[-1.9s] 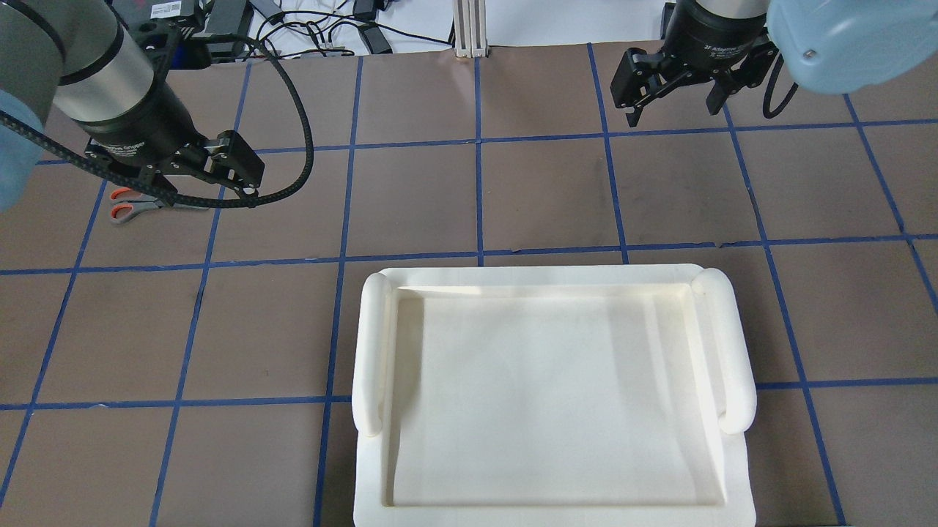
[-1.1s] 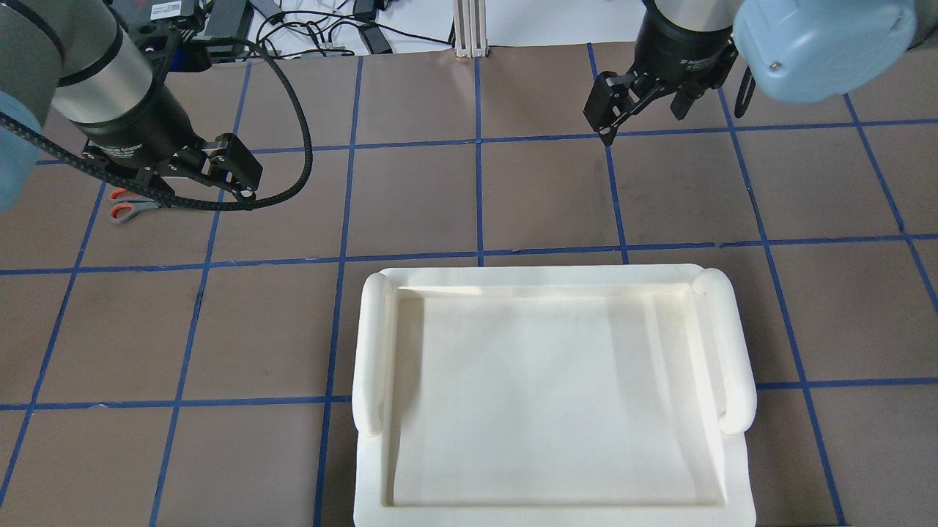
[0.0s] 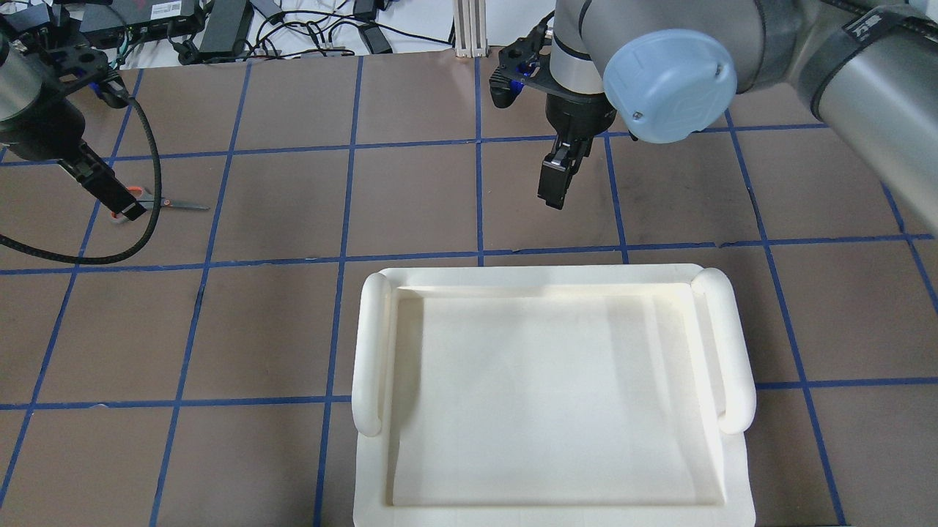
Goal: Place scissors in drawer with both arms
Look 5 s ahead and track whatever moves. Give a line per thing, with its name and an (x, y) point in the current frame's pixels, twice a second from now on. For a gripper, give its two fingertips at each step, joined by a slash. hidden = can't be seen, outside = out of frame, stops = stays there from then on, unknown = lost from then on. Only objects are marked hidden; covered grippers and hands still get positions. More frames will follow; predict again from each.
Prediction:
orange-handled scissors: (152, 203) (152, 203) (152, 203) (152, 203) (152, 203) (152, 203) (152, 203) (151, 202) (148, 195) (149, 179) (150, 170)
robot's left gripper: (106, 178)/(140, 215) (99, 175)/(114, 218) (100, 180)/(101, 225) (124, 183)/(122, 227) (146, 186)/(141, 229) (150, 183)/(144, 225) (162, 191)/(156, 231) (161, 203)/(157, 223) (160, 193)/(157, 209) (163, 175)/(158, 192) (163, 167)/(158, 184)
robot's right gripper: (556, 205)/(581, 157) (545, 231)/(560, 189) (533, 264)/(534, 217) (535, 276)/(528, 231) (535, 287)/(528, 244) (531, 288)/(524, 246) (531, 294)/(526, 252) (531, 294)/(525, 253) (529, 295)/(524, 254) stops

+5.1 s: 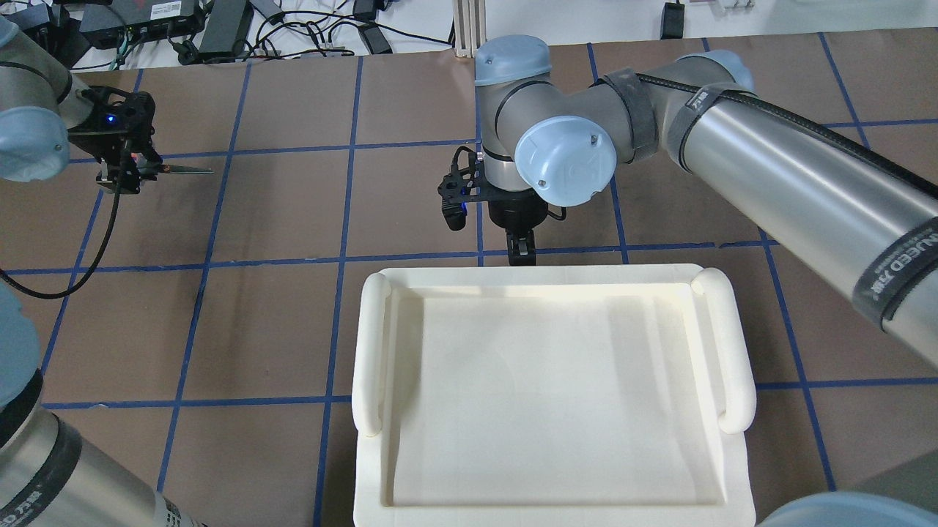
wooden drawer with white handle: hidden hidden (521, 340) (525, 323) (524, 310) (523, 297) (525, 286) (524, 275) (522, 263) (522, 253) (523, 249)
robot's right gripper: (525, 299)/(520, 257) (519, 288)/(514, 245) (514, 275)/(508, 230) (517, 254)/(512, 209) (521, 242)/(517, 197) (519, 231)/(515, 185) (522, 219)/(518, 174) (525, 207)/(521, 163) (522, 199)/(519, 155) (518, 188)/(515, 144) (522, 182)/(518, 138)

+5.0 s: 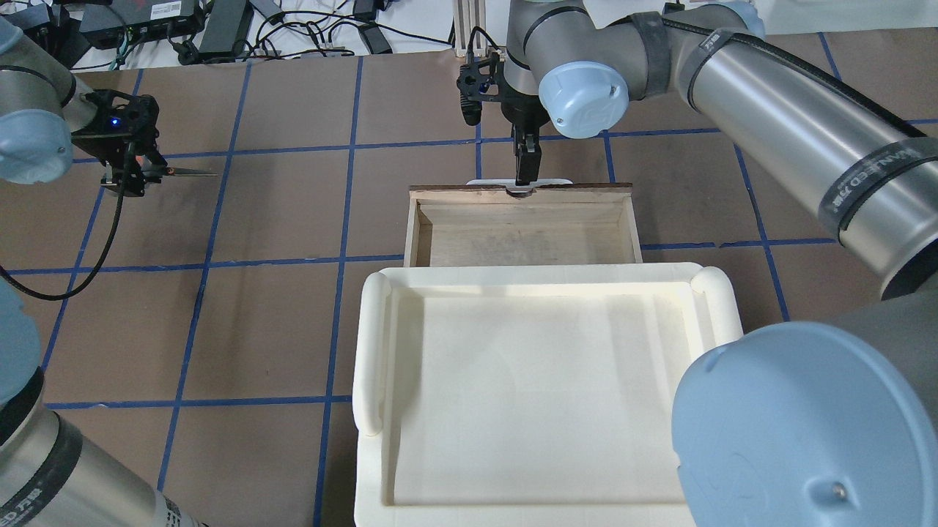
orange-handled scissors: (155, 171) (175, 158) (232, 160) (293, 164) (355, 171) (429, 206) (480, 236) (488, 247) (490, 255) stops
robot's left gripper: (168, 169)/(163, 186) (182, 156)/(178, 174) (220, 151)/(217, 169) (280, 150)/(277, 170) (367, 165)/(366, 186) (438, 201)/(439, 222) (484, 228)/(484, 249) (492, 244)/(490, 266) (495, 234)/(493, 266) (462, 183)/(486, 232) (355, 139)/(407, 166)
robot's right gripper: (522, 182)/(518, 138) (522, 179)/(518, 135) (536, 150)/(533, 100) (613, 119)/(618, 62) (691, 112)/(715, 59) (697, 113)/(749, 71) (703, 105)/(775, 77) (698, 104)/(779, 91) (695, 100)/(779, 95) (694, 108)/(778, 104) (680, 112)/(766, 111)

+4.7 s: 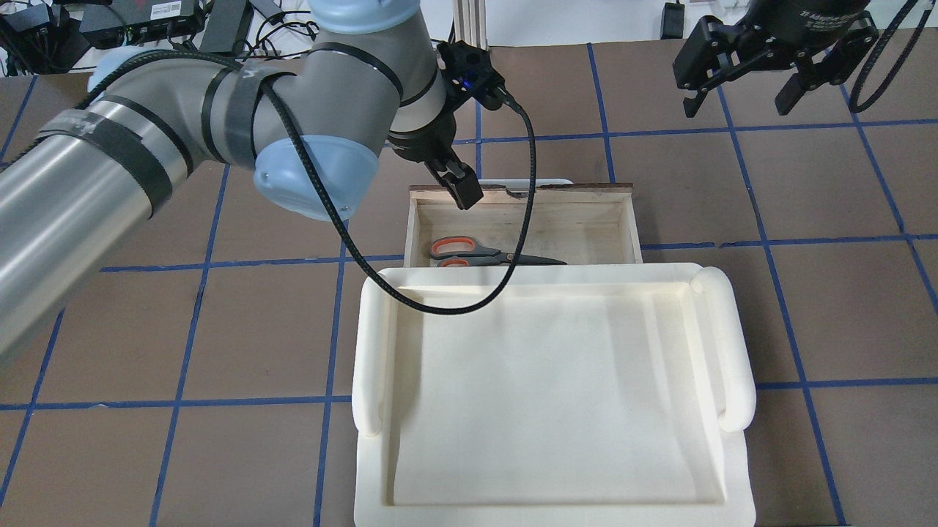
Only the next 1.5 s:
robot's left gripper: (423, 161)/(463, 202) (310, 132)/(369, 146) (229, 155)/(295, 155) (193, 181)/(265, 179)

